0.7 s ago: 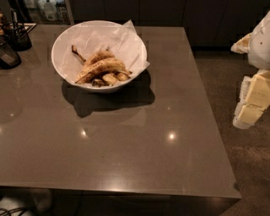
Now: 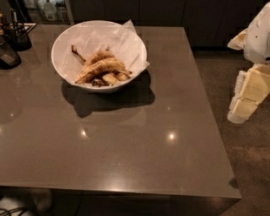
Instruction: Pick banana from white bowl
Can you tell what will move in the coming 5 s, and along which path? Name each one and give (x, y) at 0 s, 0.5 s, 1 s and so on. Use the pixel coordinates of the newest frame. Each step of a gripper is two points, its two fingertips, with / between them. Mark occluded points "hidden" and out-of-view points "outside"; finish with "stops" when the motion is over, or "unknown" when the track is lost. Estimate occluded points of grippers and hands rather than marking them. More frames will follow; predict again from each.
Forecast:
robot gripper: (235, 120)/(229, 46) (210, 100)/(201, 35) (199, 91)/(189, 29) (183, 85)/(172, 25) (168, 80)/(156, 23) (153, 76)/(140, 21) (139, 72)/(124, 20) (123, 69)/(112, 34) (117, 70)/(109, 41) (114, 72)/(107, 44) (111, 73)/(107, 47)

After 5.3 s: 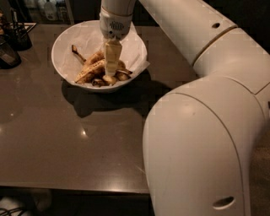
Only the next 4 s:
spotted ripe banana: (102, 68) (102, 68) (102, 68) (101, 68) (100, 67) (108, 67) (116, 70) (109, 76) (103, 82)
robot gripper: (110, 75)/(106, 49) (110, 76)/(107, 51) (110, 77)/(107, 53) (107, 71)/(106, 59) (106, 70)/(105, 58) (114, 72)/(113, 58) (123, 75)/(121, 62) (116, 82)/(115, 67) (110, 89)/(109, 73)

